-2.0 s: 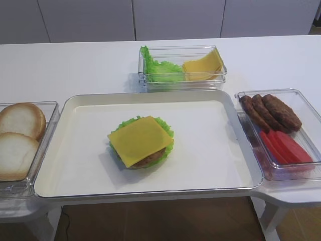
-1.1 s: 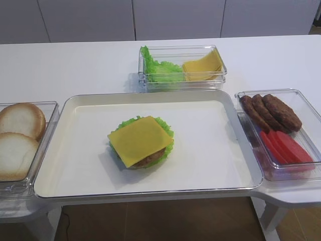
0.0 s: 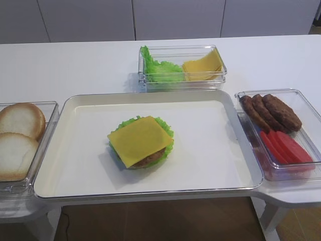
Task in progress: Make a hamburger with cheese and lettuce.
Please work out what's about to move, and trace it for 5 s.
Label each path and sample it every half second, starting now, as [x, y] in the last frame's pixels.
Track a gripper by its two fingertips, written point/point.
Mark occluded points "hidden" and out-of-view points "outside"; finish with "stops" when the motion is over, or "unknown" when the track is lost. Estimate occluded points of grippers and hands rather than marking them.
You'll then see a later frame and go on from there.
sesame top bun: [13, 156] [13, 156] [13, 156] [13, 156] [13, 156] [13, 156] [12, 156] [11, 154] hidden hidden [10, 103]

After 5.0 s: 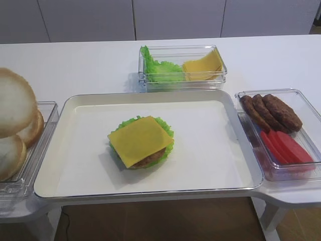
sesame top bun: [5, 102] [64, 113] [104, 99] hidden hidden hidden hidden hidden hidden hidden hidden
robot's left gripper: outside [30, 102]/[37, 105] [83, 70]/[90, 75] [108, 71]/[113, 76] [123, 81]/[128, 87] [127, 83]/[132, 89] [121, 85]/[126, 90] [120, 85]/[125, 91] [117, 85]/[121, 90] [120, 92]/[125, 97] [120, 93]/[124, 98]

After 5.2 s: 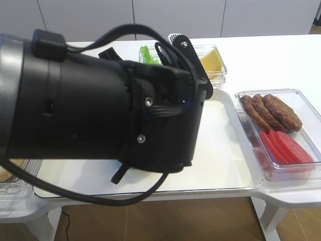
robot's left gripper: [120, 93]/[124, 98] [120, 93]/[124, 98] [123, 94]/[128, 100] [122, 98]/[128, 105] [120, 98]/[128, 107] [118, 103]/[128, 114] [119, 108]/[130, 119] [128, 108]/[138, 119] [133, 108]/[143, 119] [133, 110]/[145, 123] [133, 112]/[145, 125]

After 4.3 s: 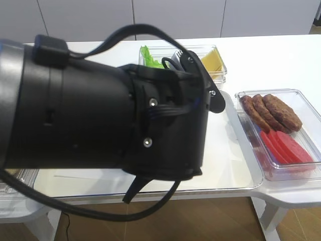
robot's left gripper: [133, 110]/[145, 122] [133, 111]/[145, 123] [132, 114]/[146, 128] [132, 118]/[147, 133] [134, 123]/[149, 138] [134, 124]/[151, 141] [123, 123]/[140, 139] [89, 105]/[108, 114] [28, 96]/[47, 95] outside outside

